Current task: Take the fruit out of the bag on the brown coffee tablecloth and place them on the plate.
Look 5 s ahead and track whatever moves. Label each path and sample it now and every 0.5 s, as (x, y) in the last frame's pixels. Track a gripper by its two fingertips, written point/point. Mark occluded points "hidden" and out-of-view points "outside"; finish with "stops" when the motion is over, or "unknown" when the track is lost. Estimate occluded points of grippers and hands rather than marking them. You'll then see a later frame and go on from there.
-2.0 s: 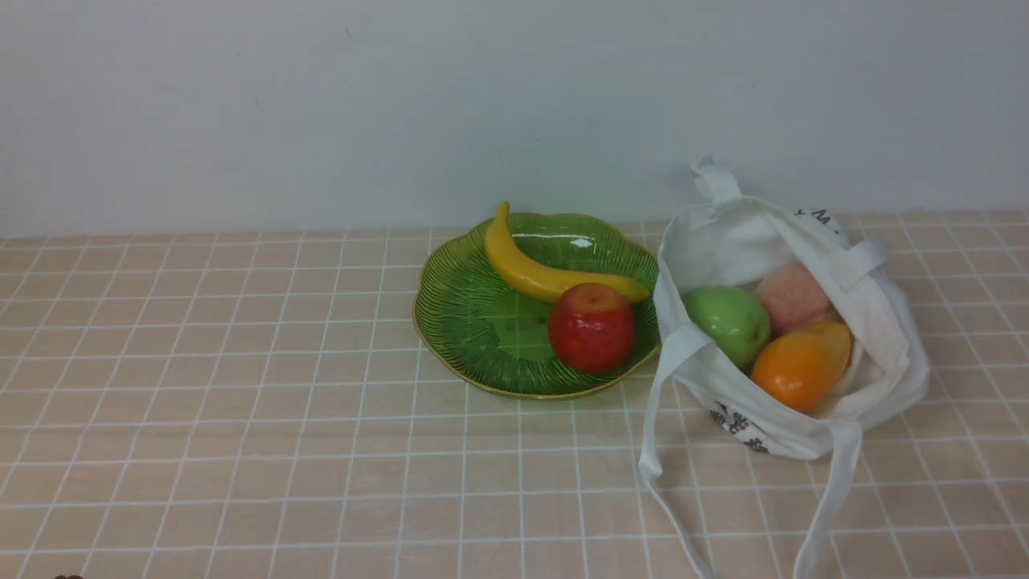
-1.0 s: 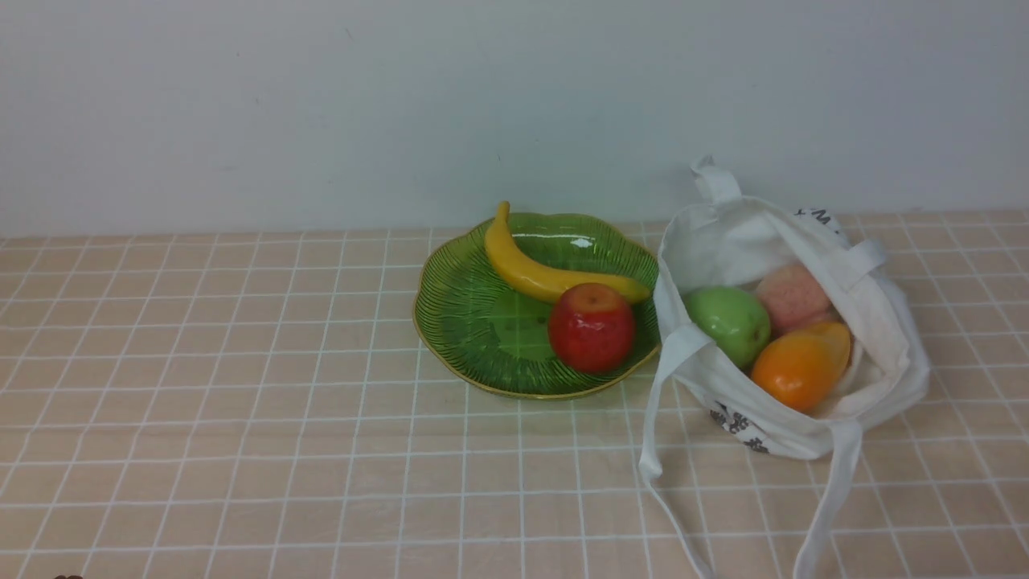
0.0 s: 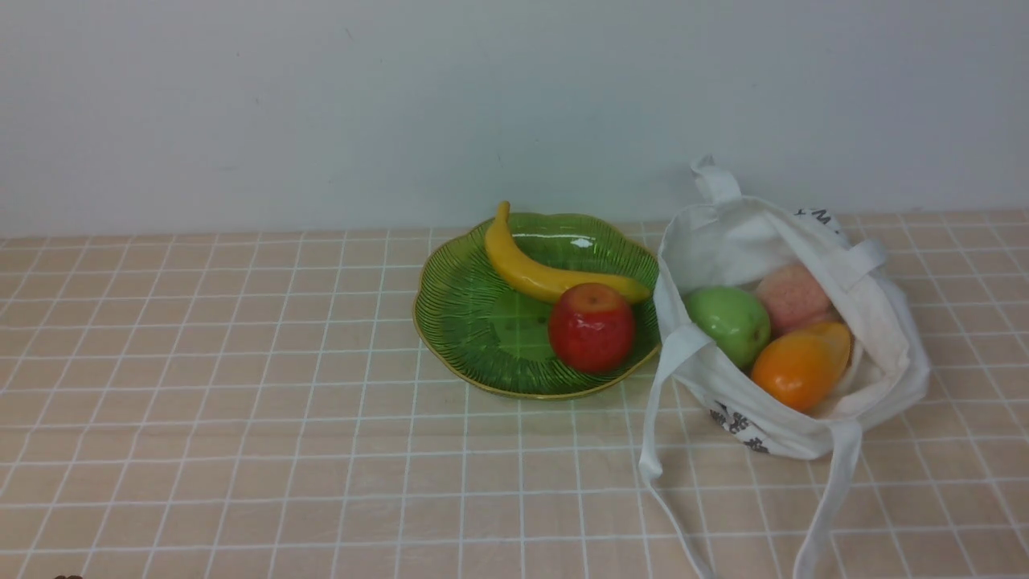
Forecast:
orange mango: (802, 365) (802, 365) (802, 365) (802, 365) (804, 368) (828, 327) (852, 287) (759, 280) (587, 296) (476, 317) (484, 304)
robot's right gripper: outside outside (997, 369)/(1010, 369) (822, 318)/(895, 338) (783, 340)/(851, 372) (783, 353)/(844, 380) (821, 300)/(891, 317) (663, 200)/(723, 203) (504, 245)/(553, 228) (507, 235)/(568, 213) outside

